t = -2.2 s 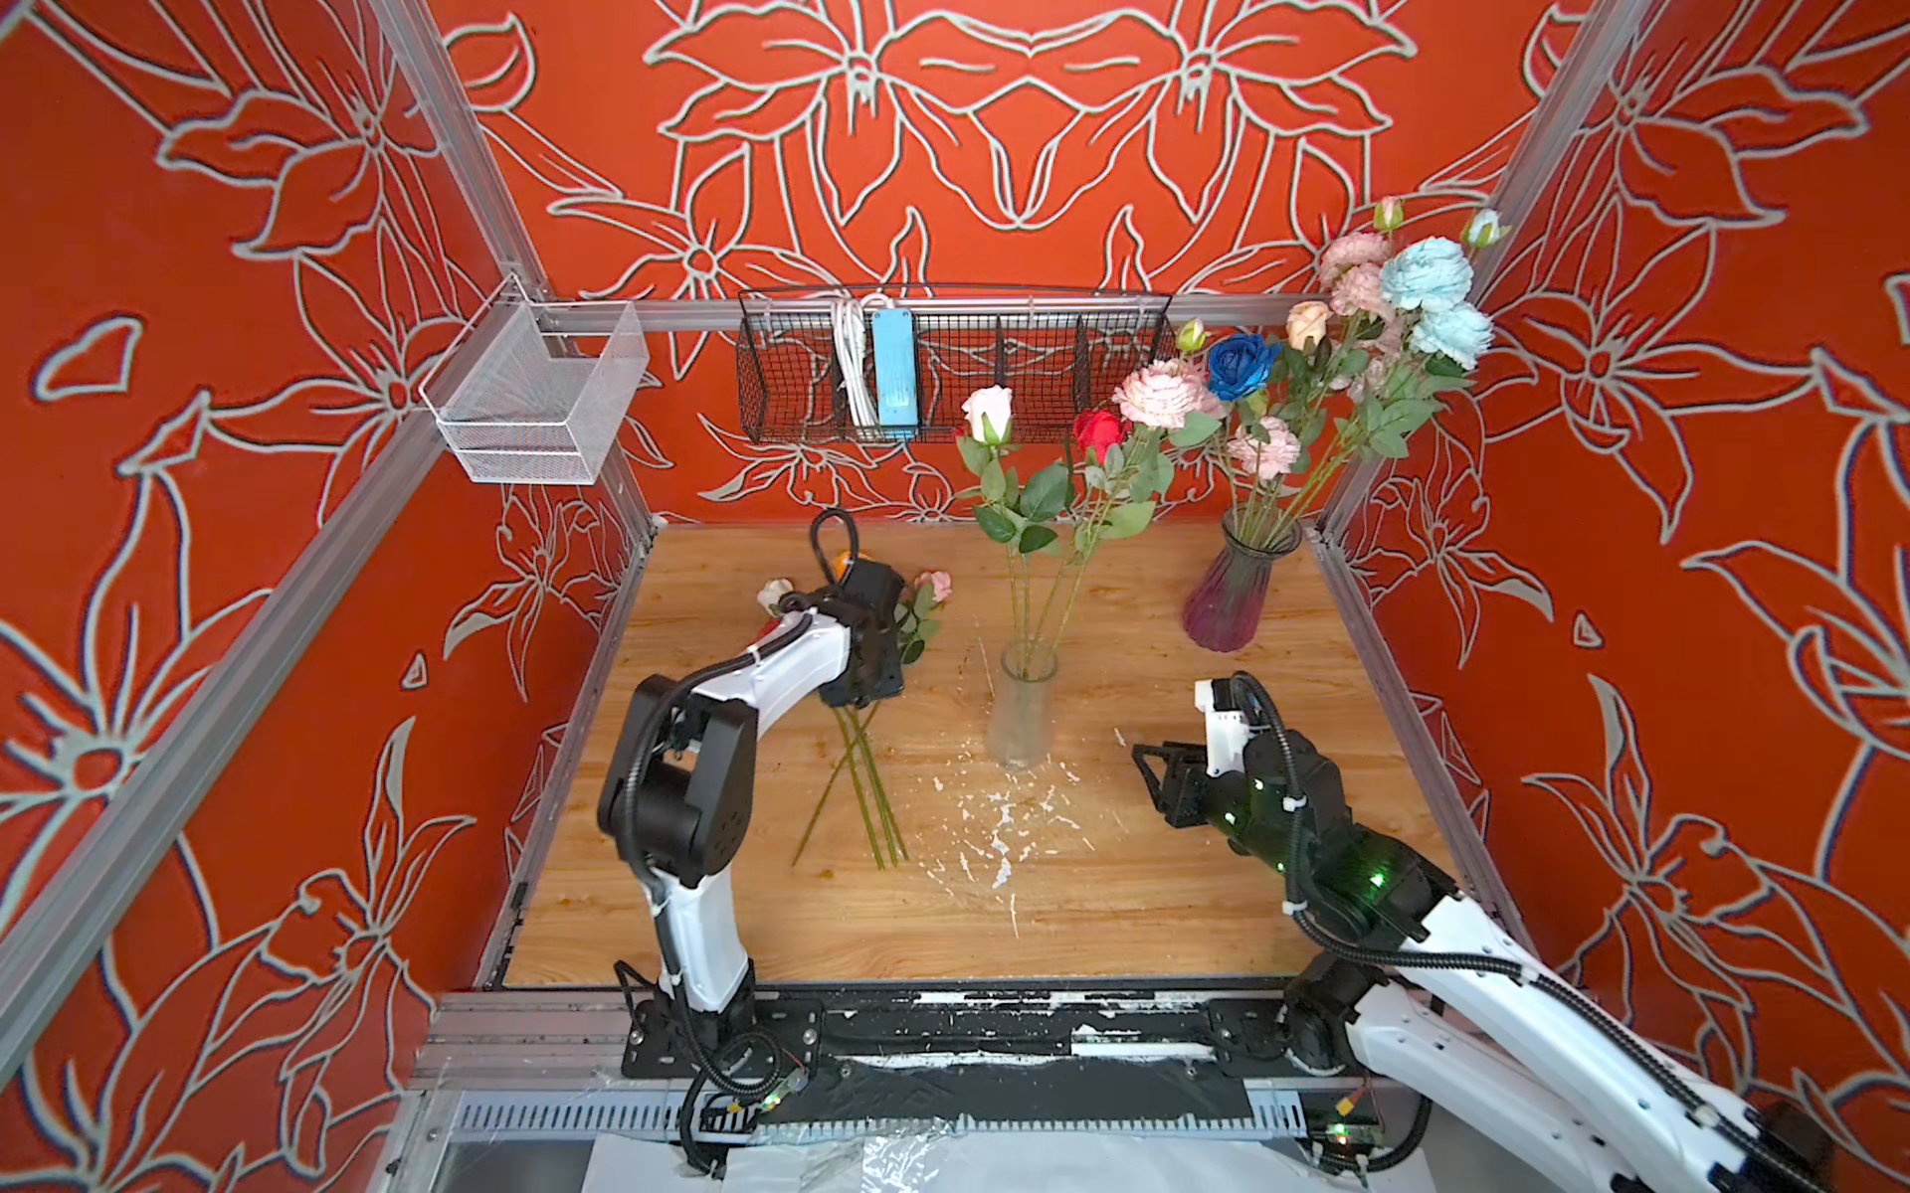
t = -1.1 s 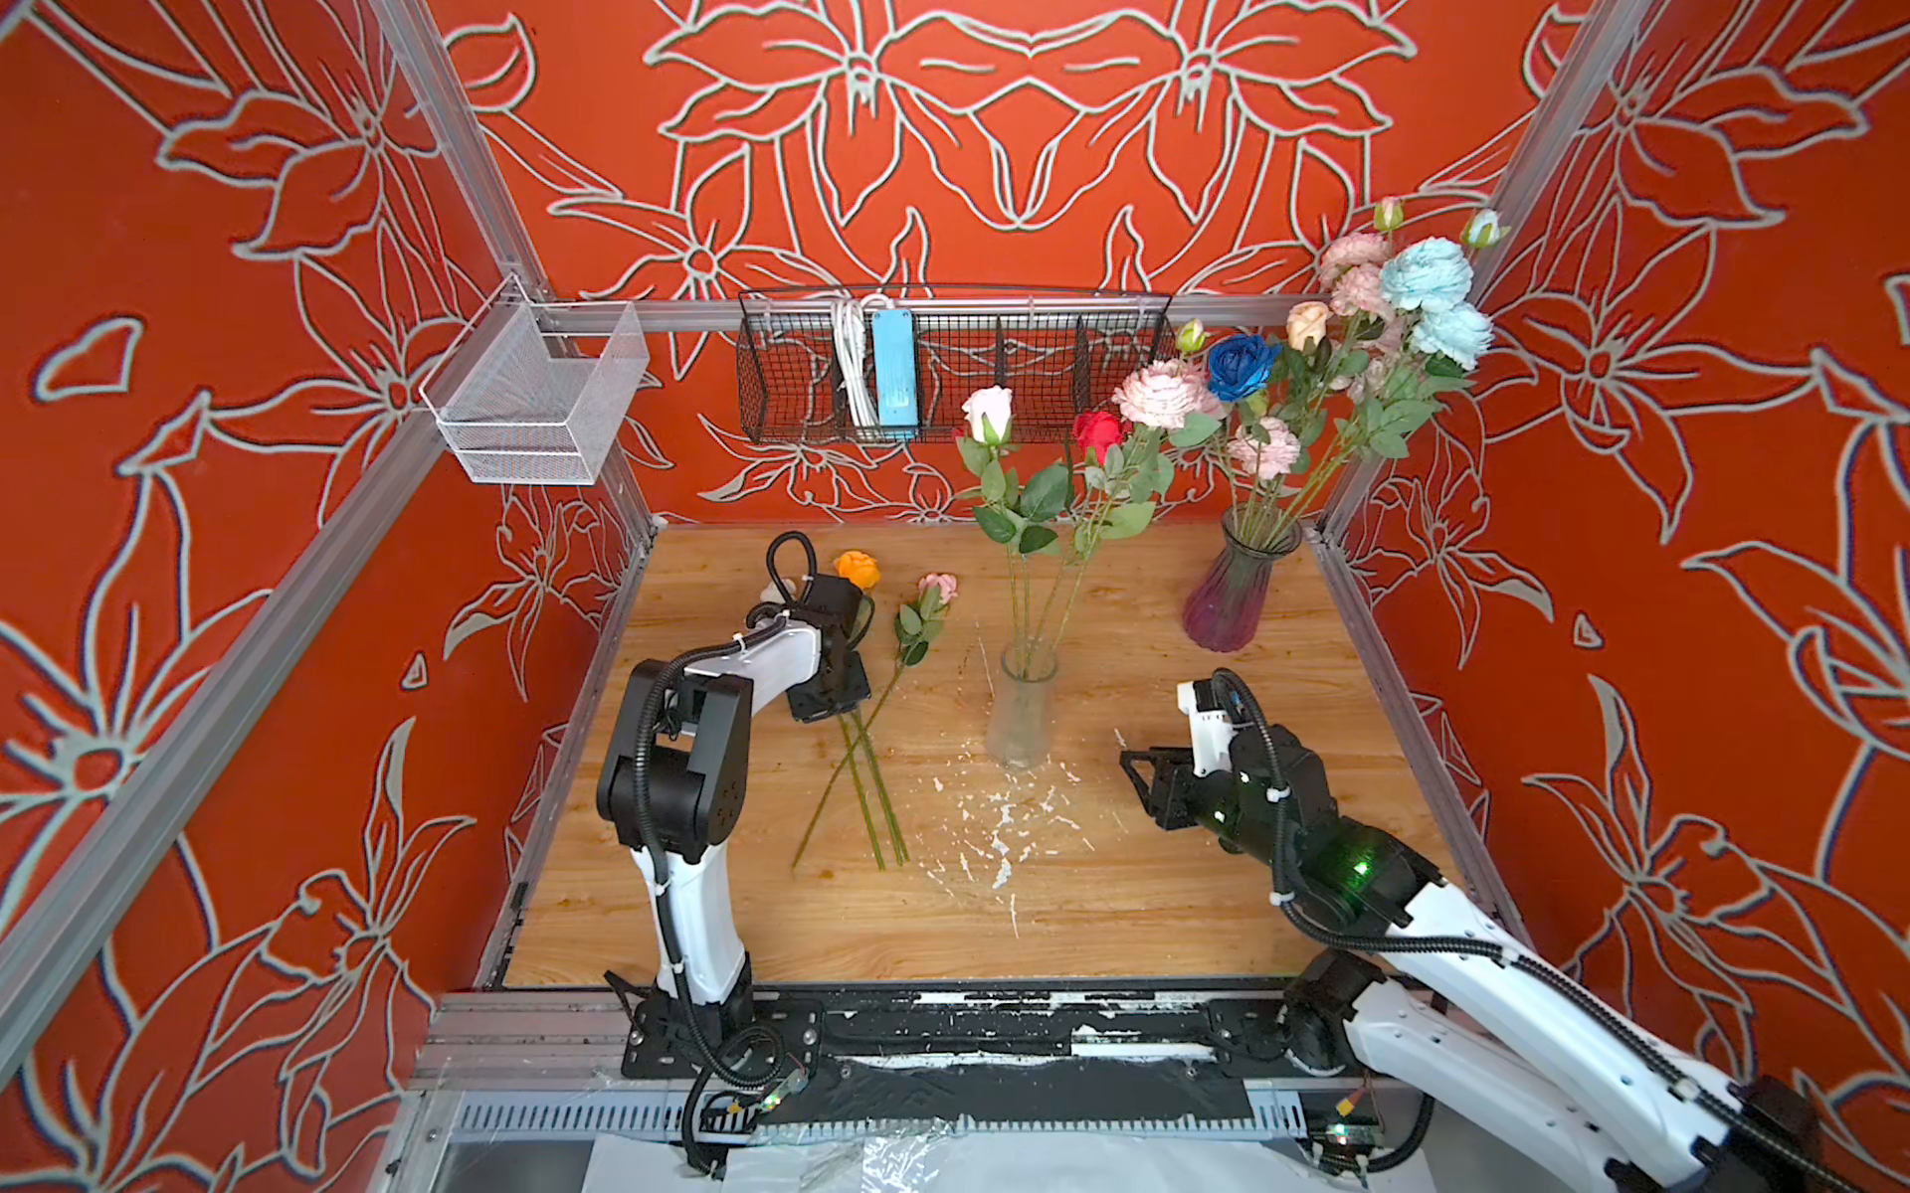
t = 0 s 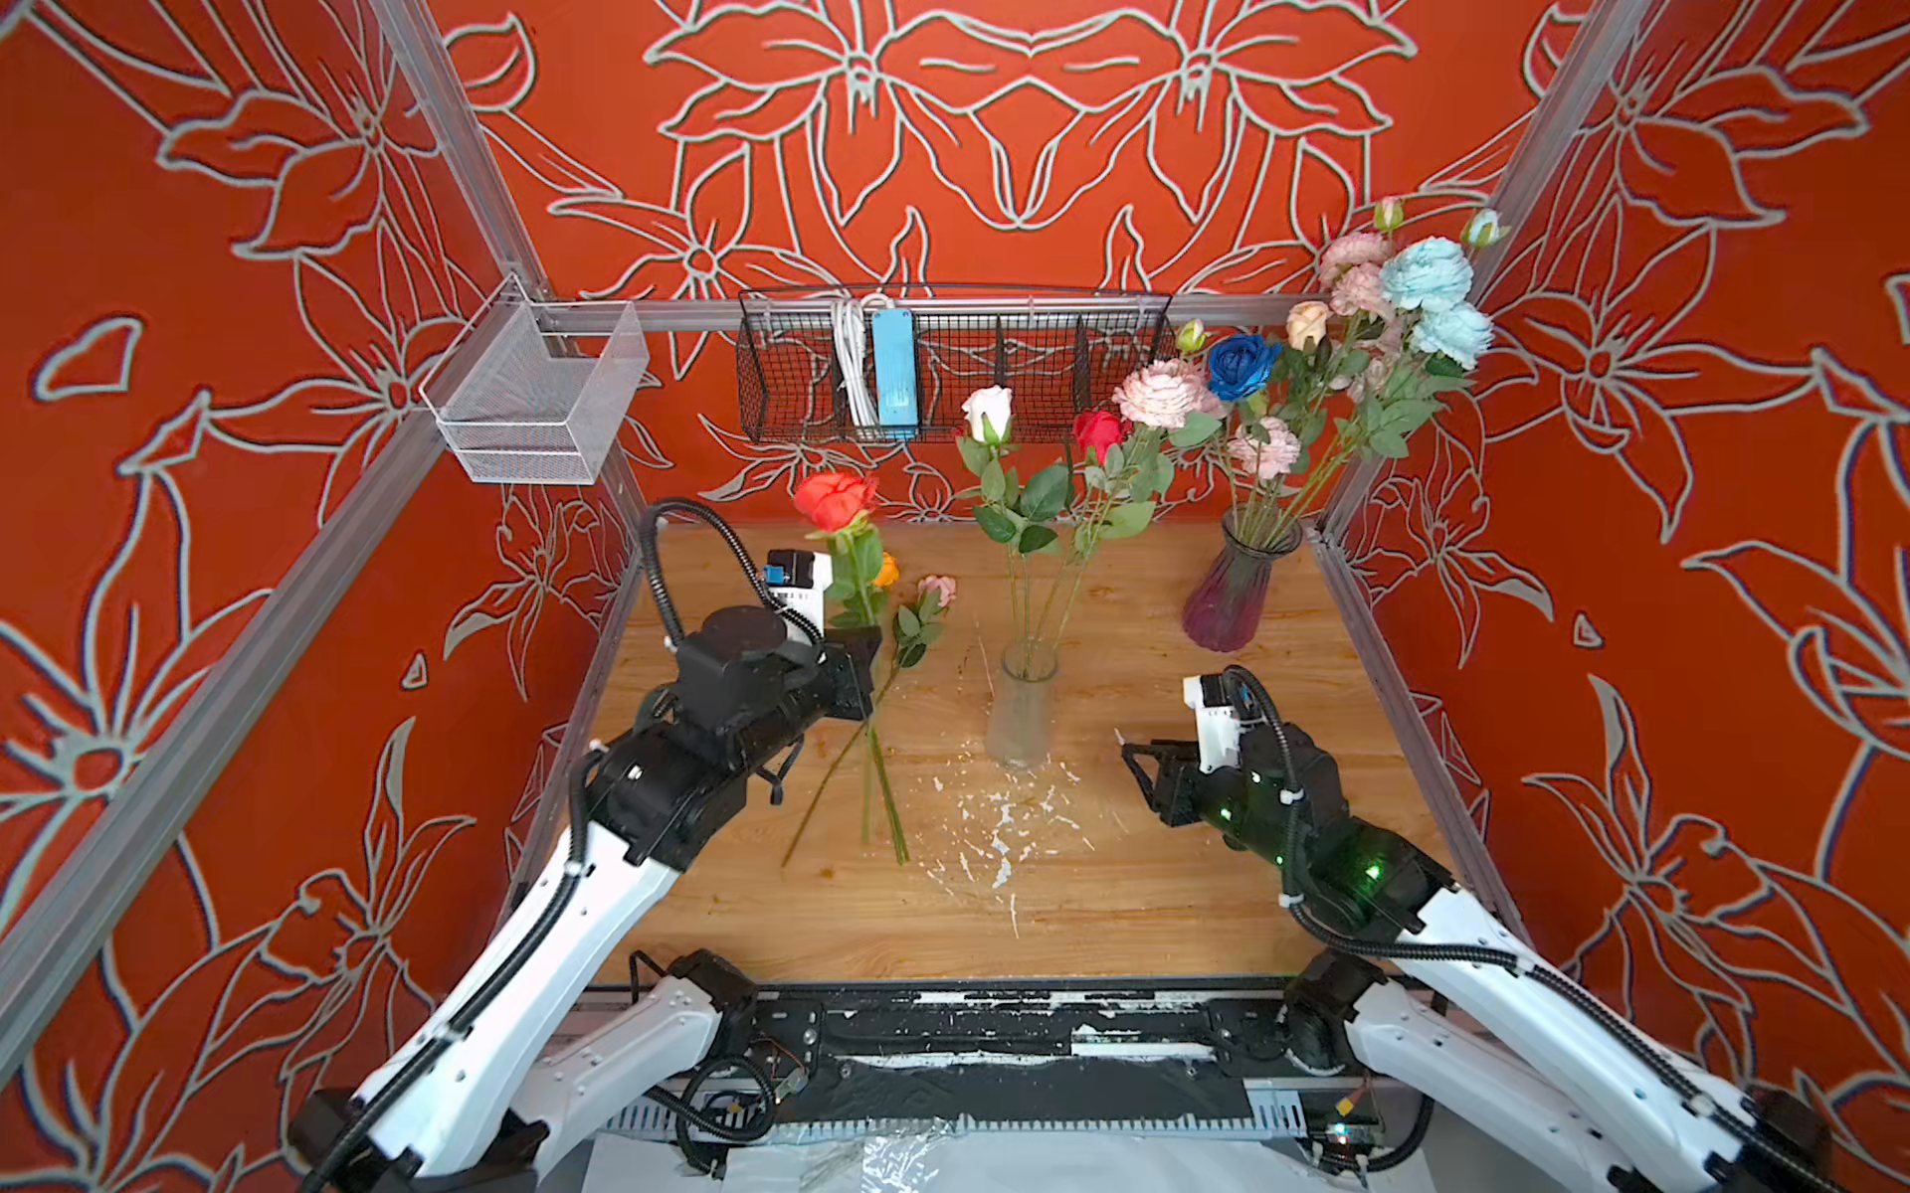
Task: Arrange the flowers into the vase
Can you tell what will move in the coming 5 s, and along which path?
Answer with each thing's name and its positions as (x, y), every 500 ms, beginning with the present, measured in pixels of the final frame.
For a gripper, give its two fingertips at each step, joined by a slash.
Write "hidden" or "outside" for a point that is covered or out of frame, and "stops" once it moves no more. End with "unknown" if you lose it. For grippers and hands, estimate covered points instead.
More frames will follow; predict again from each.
red-orange rose: (856, 611) (950, 574) (1043, 537) (1063, 564) (1047, 602) stops
white rose: (851, 713) (851, 713) (851, 713) (851, 713) (851, 713) (851, 713) (855, 713) (854, 717) (855, 714) (875, 660) (937, 639)
robot's left gripper: (879, 632)/(882, 632) (1101, 501)/(1104, 503) (1105, 512)/(1107, 513) (1061, 577)/(1085, 590) (961, 588)/(1022, 612) (808, 704)/(850, 690) (832, 675)/(858, 663) (845, 685)/(850, 683) (836, 678)/(837, 678) (871, 665)/(873, 664) (954, 640)/(956, 641)
robot's right gripper: (1125, 749)/(1150, 746) (1147, 736)/(1173, 733) (1157, 739)/(1183, 736) (1154, 740)/(1181, 737) (1150, 743)/(1178, 741) (1137, 755)/(1163, 754) (1135, 758)/(1162, 757) (1137, 759)/(1164, 757) (1141, 757)/(1167, 756) (1110, 768)/(1137, 760) (1089, 750)/(1111, 736)

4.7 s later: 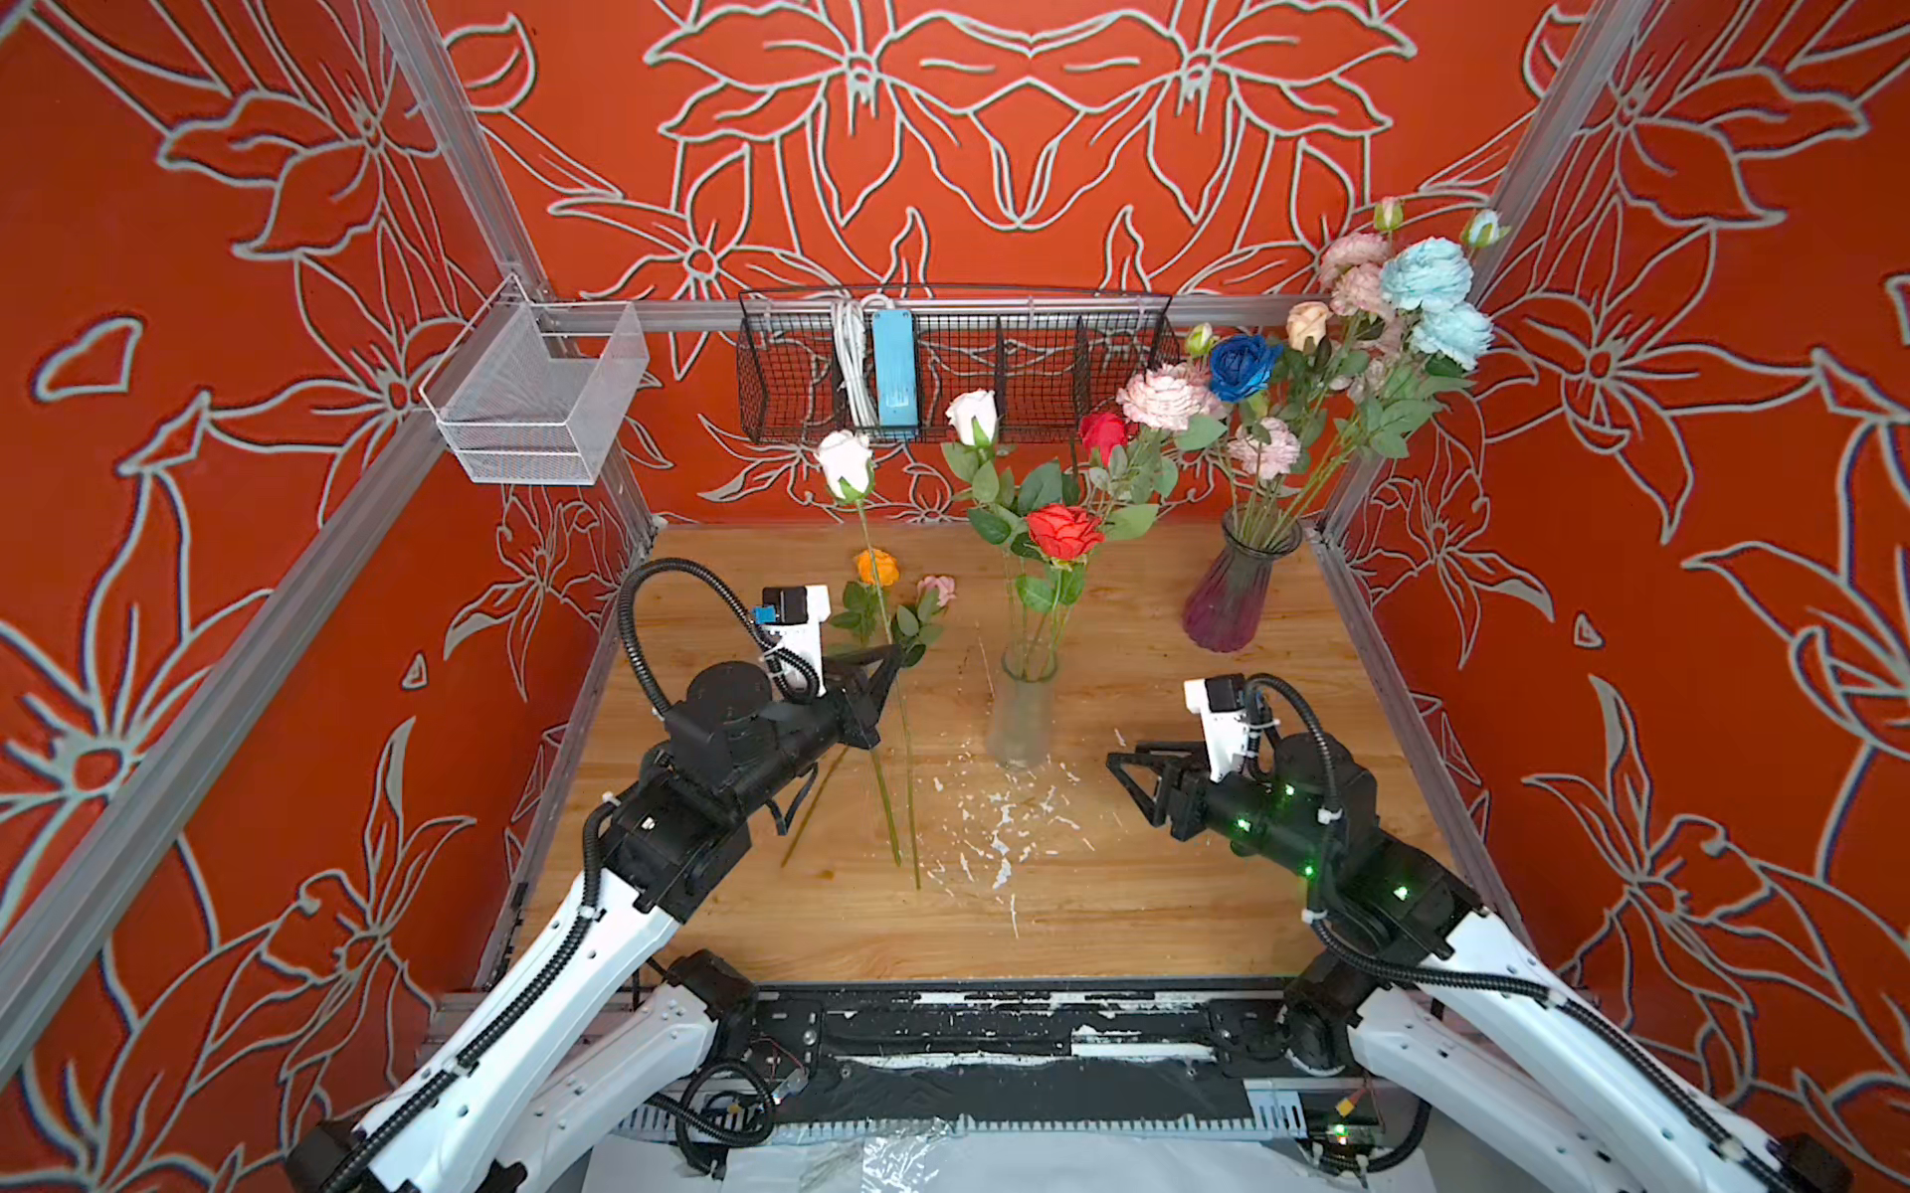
white rose: (883, 638) (973, 640) (1044, 640) (1042, 636) (1050, 595) (1062, 450) (1025, 472) (1017, 533) (1012, 570) stops
robot's left gripper: (899, 650)/(901, 650) (1005, 650)/(1007, 651) (1059, 668)/(1061, 669) (1055, 661)/(1057, 662) (998, 649)/(1045, 679) (818, 692)/(876, 710) (801, 700)/(863, 713) (824, 701)/(895, 707) (823, 700)/(885, 687) (853, 693)/(882, 687) (862, 685)/(864, 684)
robot's right gripper: (1109, 759)/(1135, 749) (1066, 744)/(1082, 726) (1040, 720)/(1048, 707) (1031, 709)/(1036, 702) (1028, 688)/(1029, 686) (1039, 523)/(1041, 522) (1020, 549)/(1024, 547) (1053, 563)/(1079, 553) (1131, 704)/(1157, 697) (1148, 760)/(1173, 756) (1147, 762)/(1172, 758)

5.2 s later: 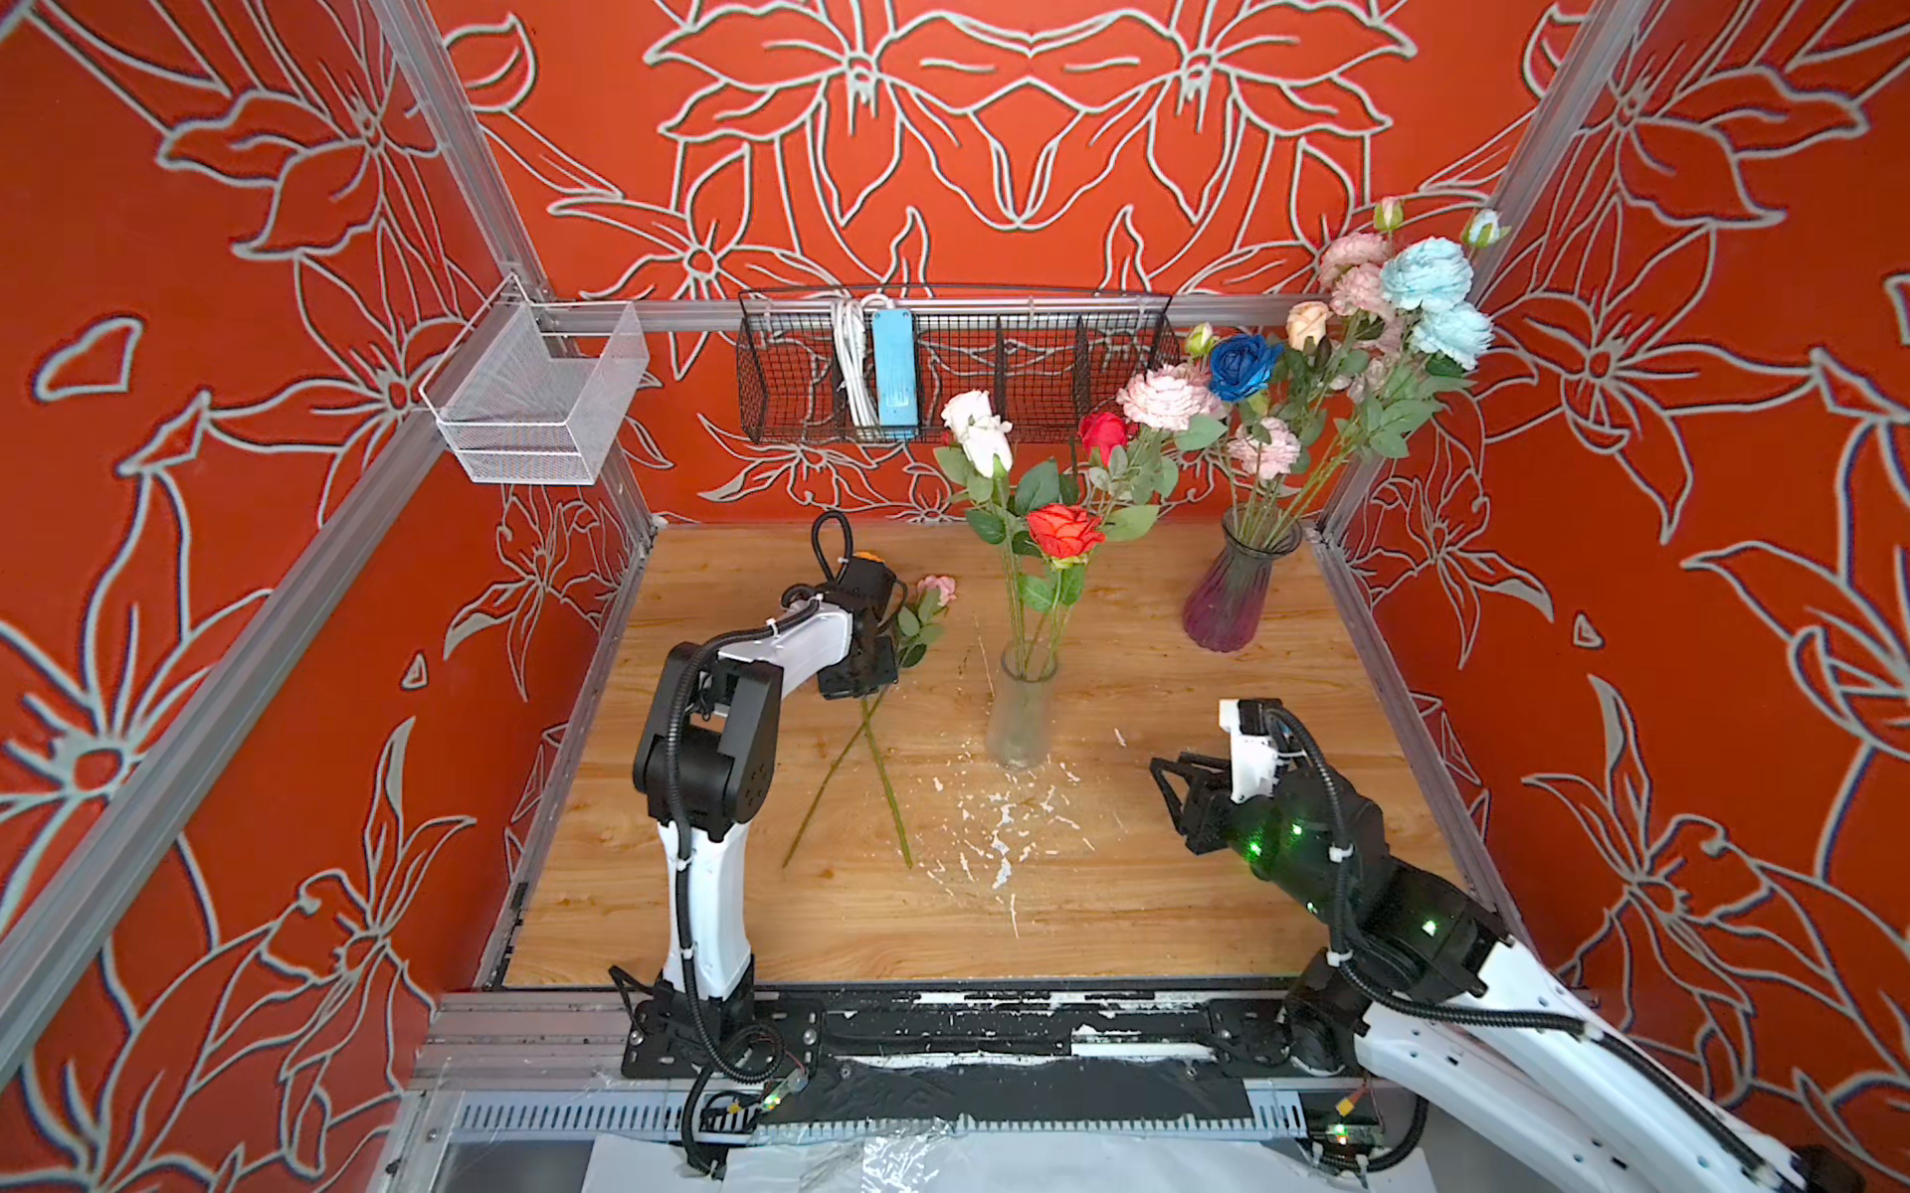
yellow rose: (865, 686) (871, 632) (833, 626) (837, 587) (980, 568) (1061, 558) (1065, 558) (1091, 554) (1095, 519) (1095, 474) (1160, 412)
robot's left gripper: (863, 685)/(865, 685) (869, 640)/(871, 639) (832, 663)/(834, 663) (853, 643)/(854, 644) (996, 633)/(998, 634) (1051, 632)/(1053, 634) (1052, 632)/(1053, 634) (990, 604)/(1054, 651) (797, 713)/(867, 696) (802, 746)/(866, 720) (807, 732)/(867, 702)
robot's right gripper: (1153, 763)/(1179, 759) (1159, 763)/(1185, 759) (1126, 725)/(1154, 721) (1128, 716)/(1159, 708) (1115, 705)/(1144, 688) (1042, 704)/(1057, 679) (1016, 665)/(1017, 662) (1034, 650)/(1036, 649) (1048, 610)/(1051, 608) (1048, 576)/(1051, 575) (1101, 514)/(1104, 513)

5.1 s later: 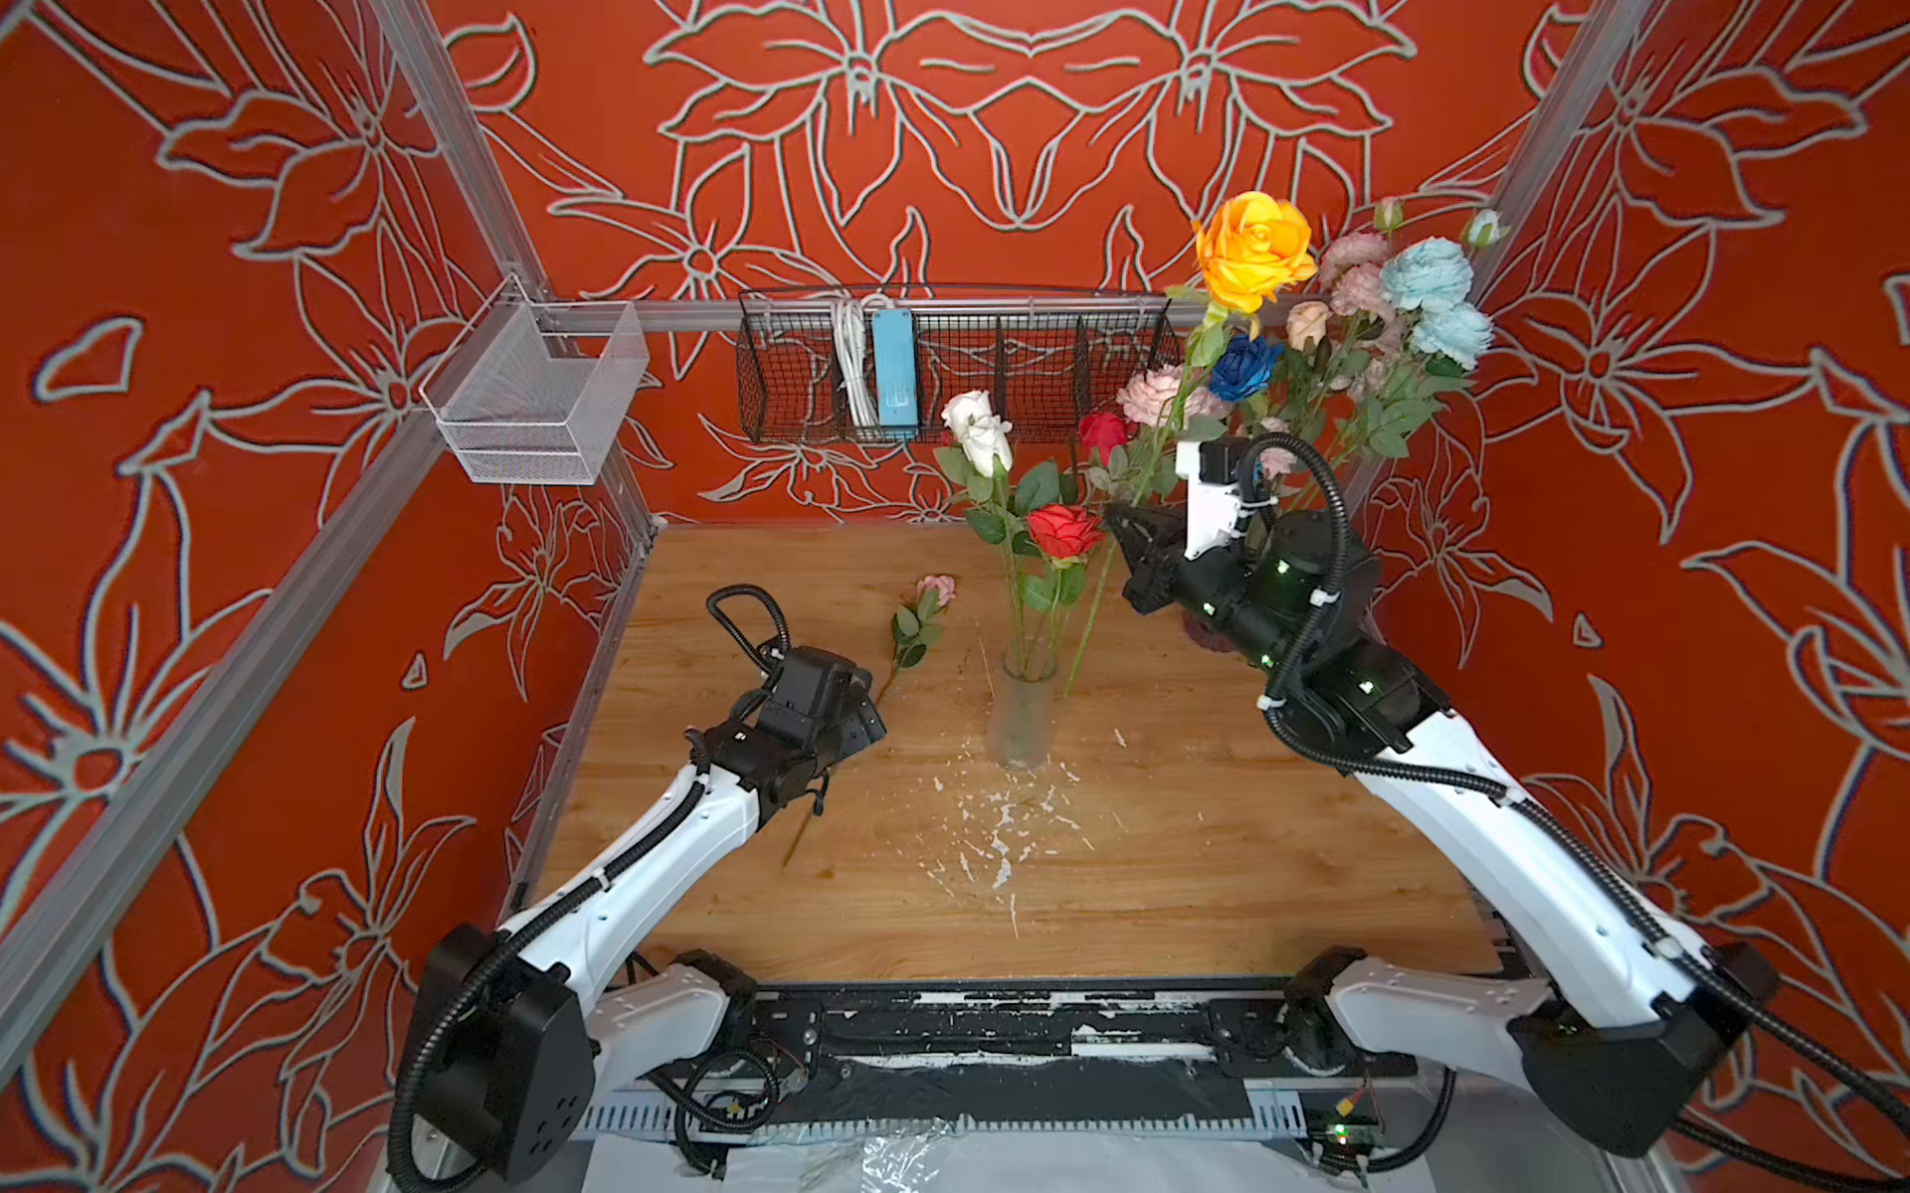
yellow rose: (1173, 400) (1167, 385) (1179, 370) (1140, 357) (1043, 475) (1038, 567) (1021, 582) (961, 576) stops
robot's left gripper: (807, 740)/(866, 709) (814, 746)/(872, 715) (831, 747)/(889, 719) (828, 760)/(885, 732) (825, 753)/(884, 725) (826, 745)/(885, 718) (828, 726)/(889, 704) (849, 707)/(898, 699) (880, 660)/(916, 661) (882, 674)/(890, 674) (863, 668)/(866, 667)
robot's right gripper: (1109, 507)/(1112, 506) (1102, 489)/(1105, 488) (1111, 470)/(1114, 469) (1070, 444)/(1073, 443) (1013, 532)/(1019, 529) (1032, 536)/(1062, 520) (1092, 551)/(1131, 534) (1149, 599)/(1192, 587) (1170, 647)/(1212, 641) (1187, 665)/(1227, 663) (1184, 669)/(1223, 665)

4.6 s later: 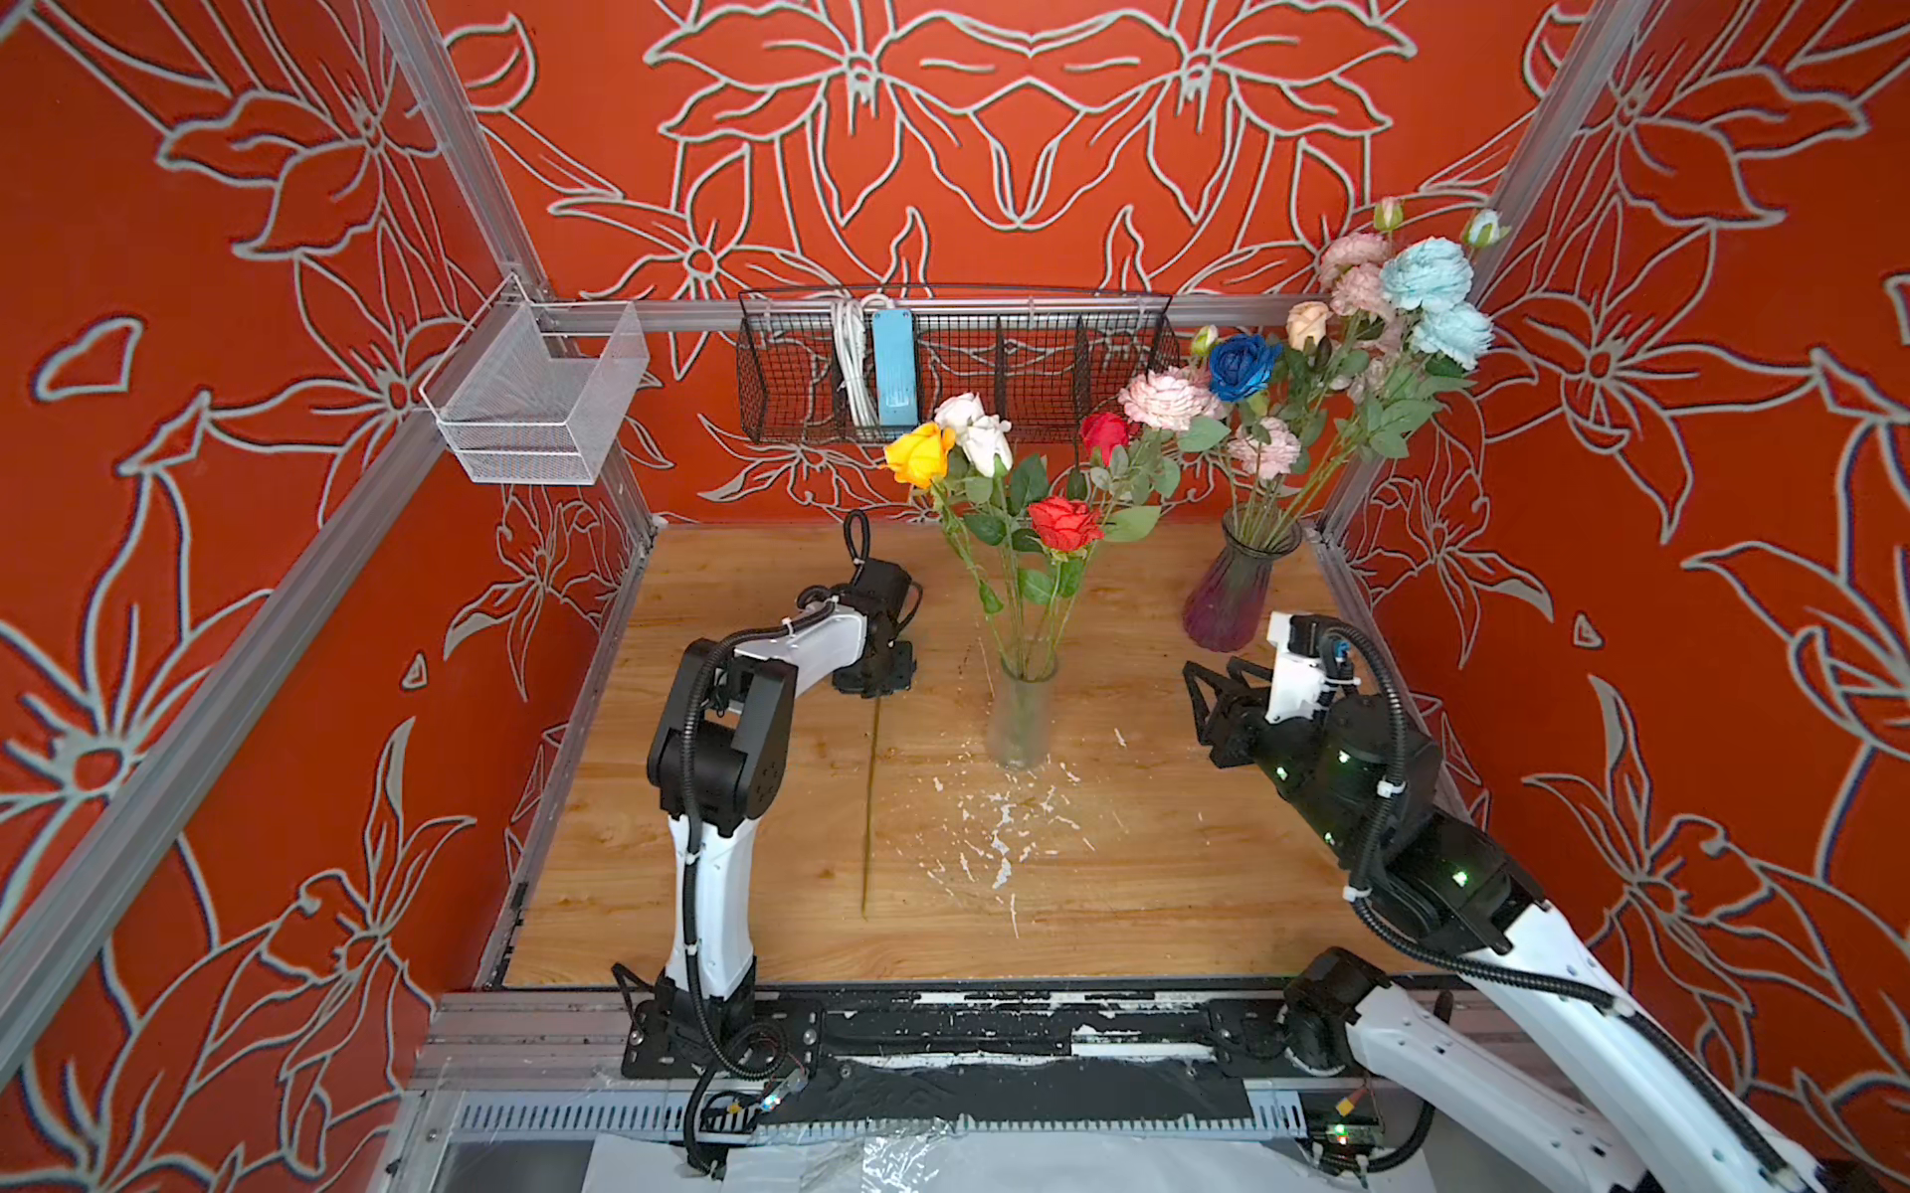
pink rose: (877, 713) (854, 707) (788, 677) (779, 599) (948, 542) (996, 531) (1014, 507) (1094, 398) (1023, 416) (997, 523) (994, 549)
robot's left gripper: (879, 684)/(884, 684) (854, 665)/(857, 665) (803, 672)/(805, 672) (811, 613)/(814, 614) (953, 553)/(955, 555) (1023, 546)/(1026, 547) (1009, 535)/(1019, 541) (780, 623)/(848, 639) (734, 705)/(802, 703) (753, 721)/(820, 716) (774, 726)/(842, 719)
robot's right gripper: (1189, 666)/(1229, 663) (1180, 674)/(1217, 669) (1142, 711)/(1173, 704) (1117, 715)/(1142, 700) (1080, 686)/(1094, 660) (1011, 662)/(1029, 635) (997, 637)/(998, 635) (1064, 537)/(1066, 535) (1030, 506)/(1032, 505) (1008, 593)/(1033, 579) (1064, 587)/(1099, 571)

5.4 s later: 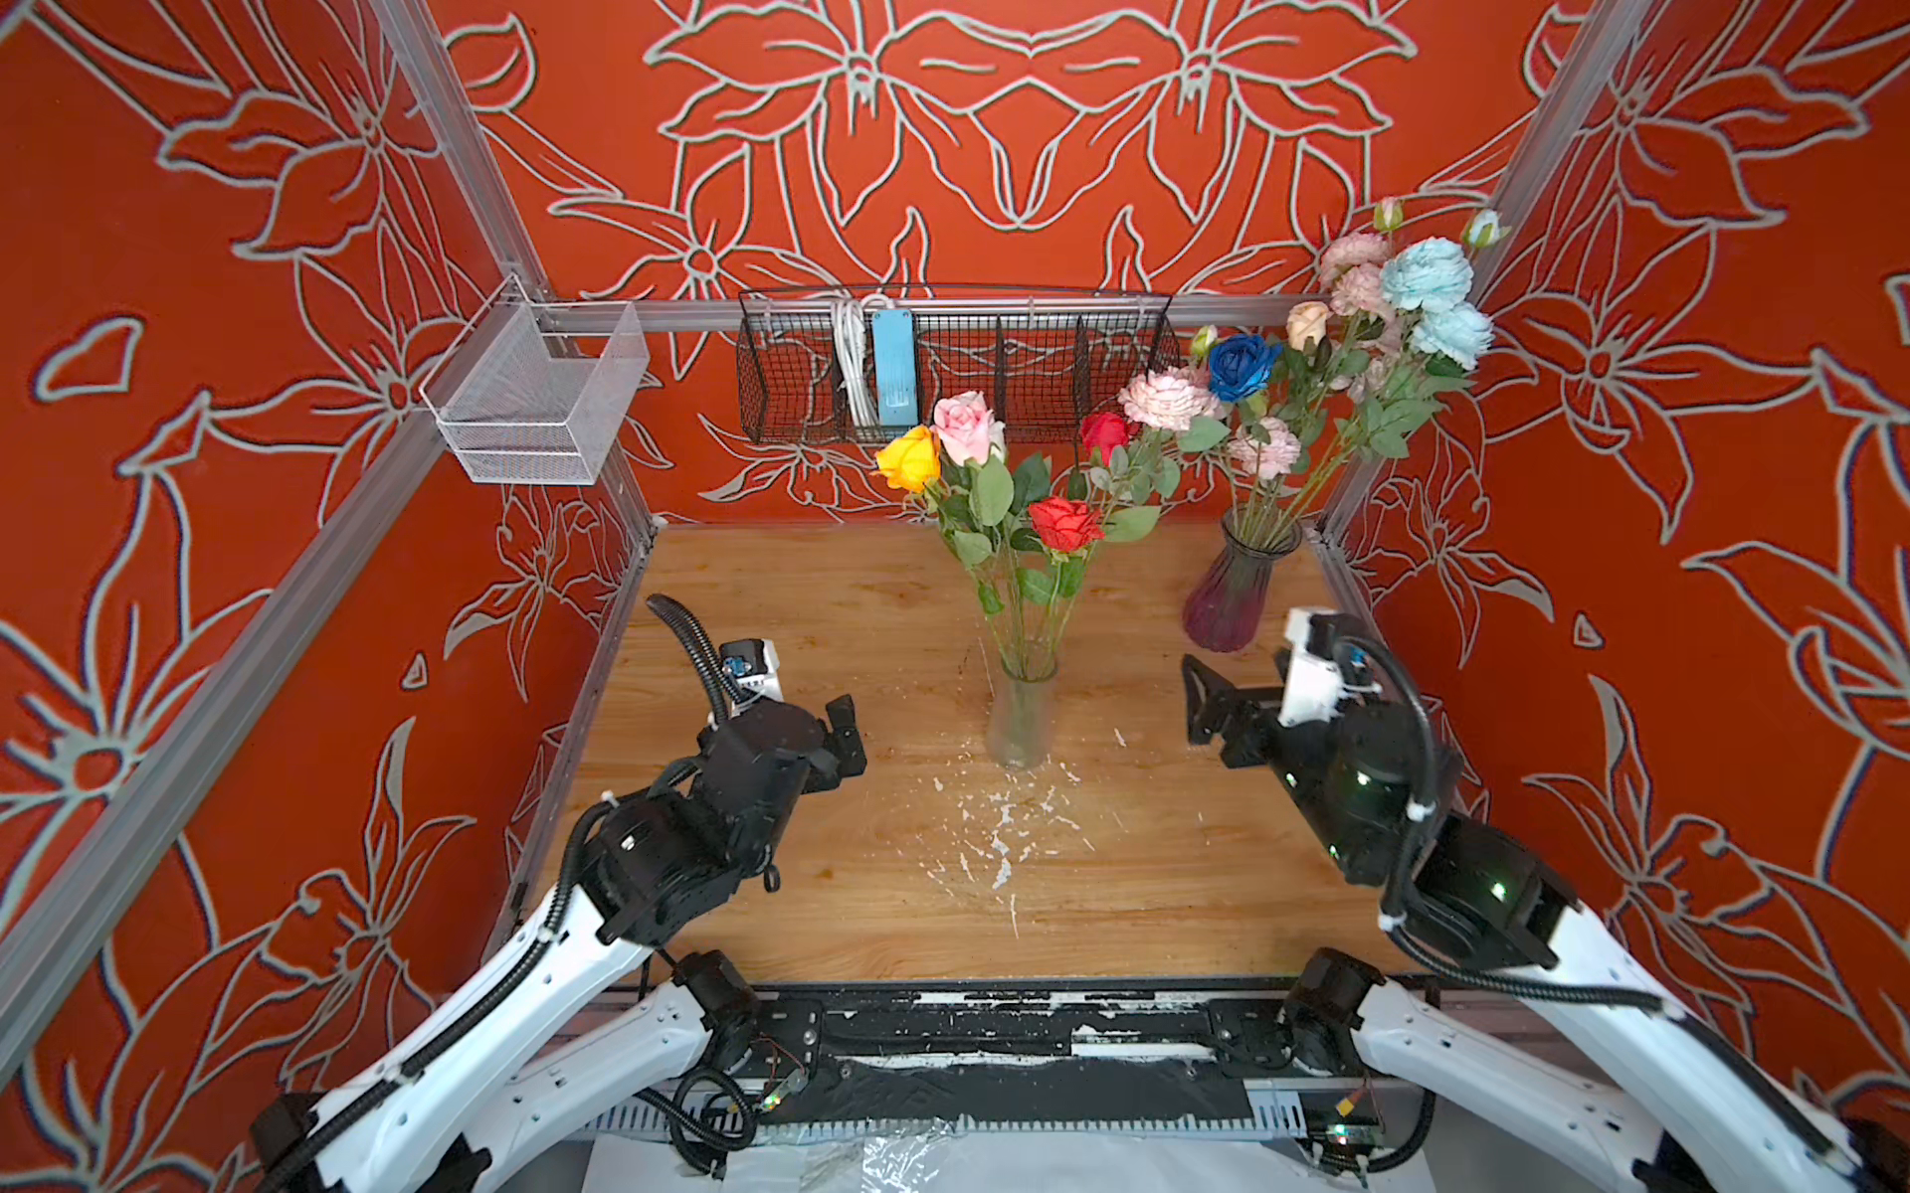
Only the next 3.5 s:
robot's left gripper: (762, 717)/(849, 702) (747, 725)/(828, 731) (727, 731)/(800, 726) (726, 709)/(796, 699) stops
robot's right gripper: (1188, 661)/(1275, 657) (1219, 704)/(1309, 695) (1218, 720)/(1298, 714) (1221, 693)/(1295, 698) stops

